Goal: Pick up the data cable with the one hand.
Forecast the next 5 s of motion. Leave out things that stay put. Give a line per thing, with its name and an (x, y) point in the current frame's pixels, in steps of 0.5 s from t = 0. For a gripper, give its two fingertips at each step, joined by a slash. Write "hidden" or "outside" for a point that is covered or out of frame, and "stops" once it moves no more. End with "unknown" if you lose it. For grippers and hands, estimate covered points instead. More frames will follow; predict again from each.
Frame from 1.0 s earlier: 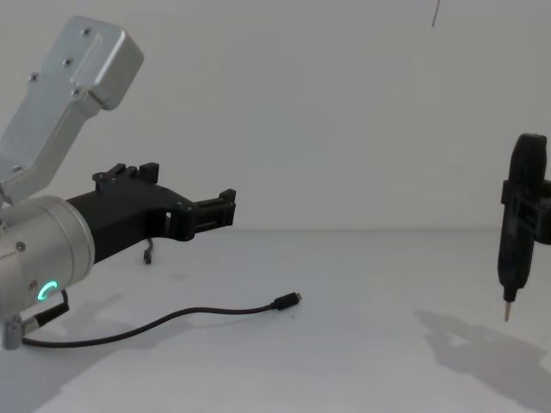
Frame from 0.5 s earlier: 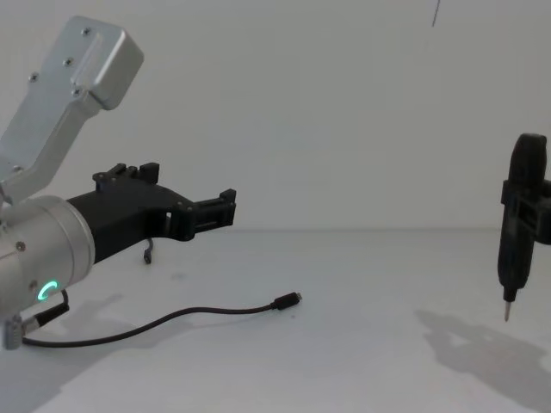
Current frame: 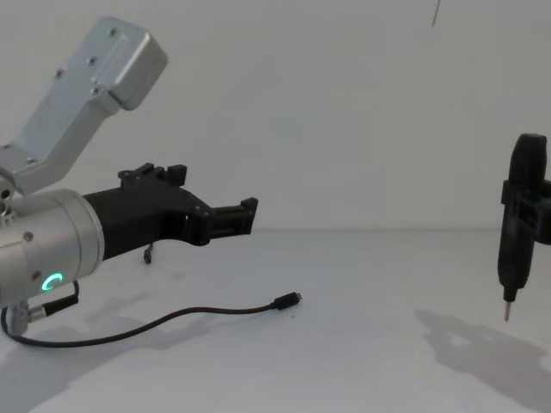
black data cable: (134, 305) (134, 305) (134, 305) (134, 305) (134, 305) (134, 305) (144, 295) (161, 280) (177, 265) (196, 274) (197, 299)
left gripper: (252, 206)/(182, 173) (260, 236)/(202, 190) (232, 277)/(188, 222) (220, 299)/(184, 246) (217, 309)/(187, 266) (215, 319)/(191, 285) (222, 307)/(205, 281) (237, 280)/(227, 263) (251, 254)/(249, 244) (270, 262)/(269, 253) (275, 289)/(274, 280)

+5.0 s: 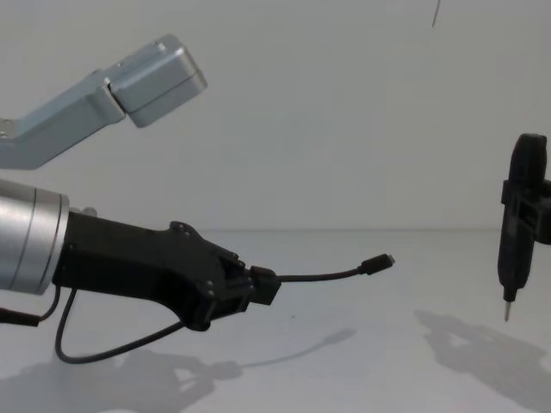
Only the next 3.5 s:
black data cable: (197, 299) (198, 308) stops
black voltage tester pen: (521, 218) (508, 188) (476, 152) (470, 154) (464, 157) (456, 170) (453, 172) (450, 168)
left gripper: (275, 289)/(274, 280) (277, 298)/(276, 288) stops
right gripper: (506, 193)/(530, 189) (497, 163)/(522, 161) (468, 123)/(490, 127) (464, 124)/(485, 127) (458, 126)/(479, 130) (451, 139)/(470, 144) (448, 142)/(468, 146) (446, 137)/(467, 141)

